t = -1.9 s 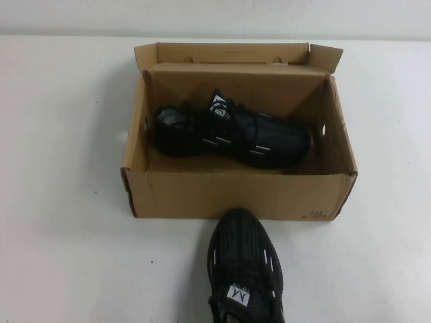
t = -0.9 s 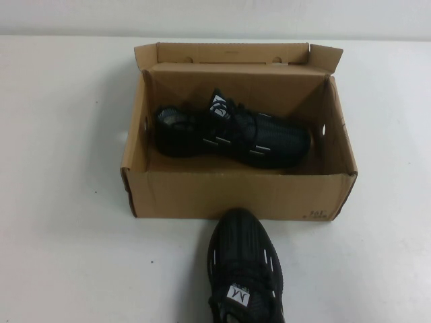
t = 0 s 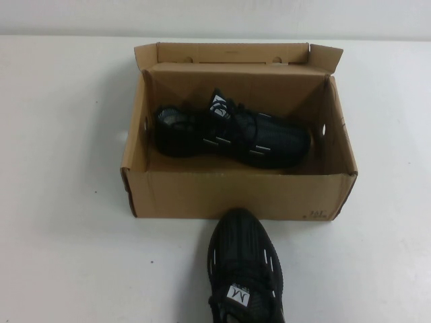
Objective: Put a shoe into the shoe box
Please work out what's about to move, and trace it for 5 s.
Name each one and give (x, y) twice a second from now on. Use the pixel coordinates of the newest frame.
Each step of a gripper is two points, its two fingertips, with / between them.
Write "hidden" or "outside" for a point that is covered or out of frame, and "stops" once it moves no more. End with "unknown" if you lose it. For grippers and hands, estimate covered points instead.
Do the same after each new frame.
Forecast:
robot's right gripper: outside outside outside outside (408, 206)/(409, 206) (400, 196)/(406, 192) (270, 290)/(273, 287) outside/(232, 315) outside outside outside

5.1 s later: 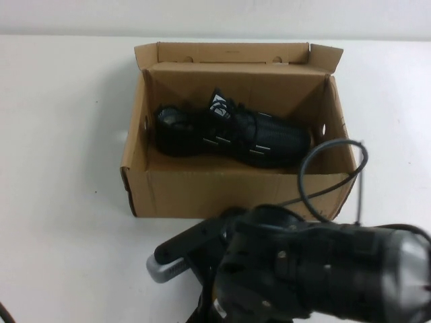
black sneaker: (246, 278) (243, 253) (254, 206) (284, 193) (316, 206) (283, 211) (270, 207) (271, 206) (268, 196) (261, 183) (259, 188)
robot's left gripper: outside outside (44, 276)/(44, 276) (143, 228)/(143, 228) (178, 194)/(181, 191) (169, 201)/(195, 174) (185, 193)/(195, 181) (189, 196)/(194, 192) (180, 168)/(185, 164) (176, 157)/(181, 155) (180, 161)/(185, 160)
robot's right gripper: outside (240, 295)/(240, 295) (297, 198)/(297, 197) (325, 202)/(325, 201) (380, 227)/(380, 226) (347, 226)/(347, 225) (325, 216)/(325, 215) (310, 254)/(320, 188) (374, 190)/(420, 121) (343, 142)/(377, 138) (281, 183)/(310, 181)

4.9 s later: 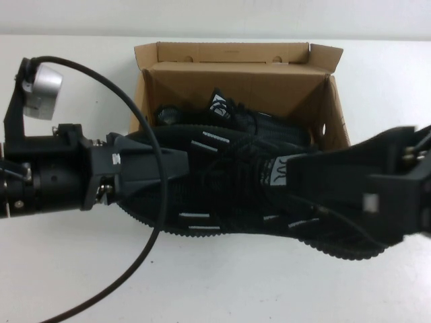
black sneaker: (259, 188) (256, 188) (259, 188) (256, 184) (260, 183) (268, 177) (265, 172) (264, 183) (265, 184) (263, 186) (260, 188)
robot's left gripper: (180, 161)/(185, 159) (179, 158)/(185, 158) (182, 157)/(187, 157) (183, 157)/(188, 157) (179, 152)/(185, 153) (186, 154)/(191, 153) (187, 157)/(192, 153) (189, 163)/(193, 158) stops
robot's right gripper: (295, 171)/(320, 170) (262, 194)/(309, 200) (293, 195)/(341, 203) (229, 202)/(275, 206) (218, 193)/(258, 198) (327, 145)/(361, 151) (309, 181)/(363, 182) (282, 166)/(338, 165) (246, 185)/(303, 183) (222, 176)/(277, 176) (229, 177)/(238, 176)

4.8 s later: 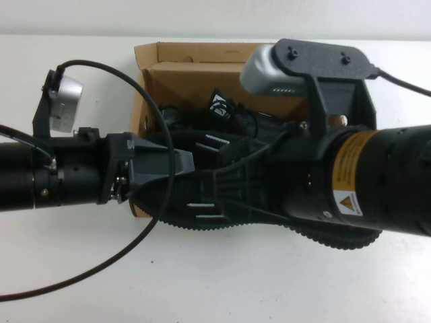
black sneaker: (259, 186) (262, 189) (265, 192) (325, 187) (354, 157) (322, 147) (278, 145) (234, 143) (227, 154) (224, 159) (222, 162)
robot's left gripper: (189, 164)/(194, 161) (189, 164)/(193, 161) (191, 172)/(210, 153) (191, 157)/(208, 135) (194, 159)/(194, 159) (120, 141)/(120, 141) (17, 150)/(18, 150) (15, 183)/(15, 183) (15, 183)/(15, 183) (15, 184)/(15, 184) (21, 203)/(21, 203)
robot's right gripper: (207, 179)/(253, 178) (234, 176)/(236, 175) (249, 173)/(250, 173) (319, 163)/(320, 162) (354, 132)/(356, 132) (332, 100)/(333, 100) (250, 83)/(251, 83) (217, 119)/(218, 119) (209, 146)/(210, 146) (204, 150)/(209, 151) (213, 132)/(243, 122)

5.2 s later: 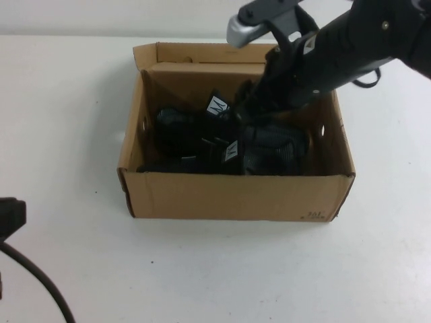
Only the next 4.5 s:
robot's left gripper: (23, 210)/(23, 210) outside outside outside outside outside outside outside outside outside
robot's right gripper: (236, 120)/(264, 104) (273, 98)/(274, 98) outside outside outside stops

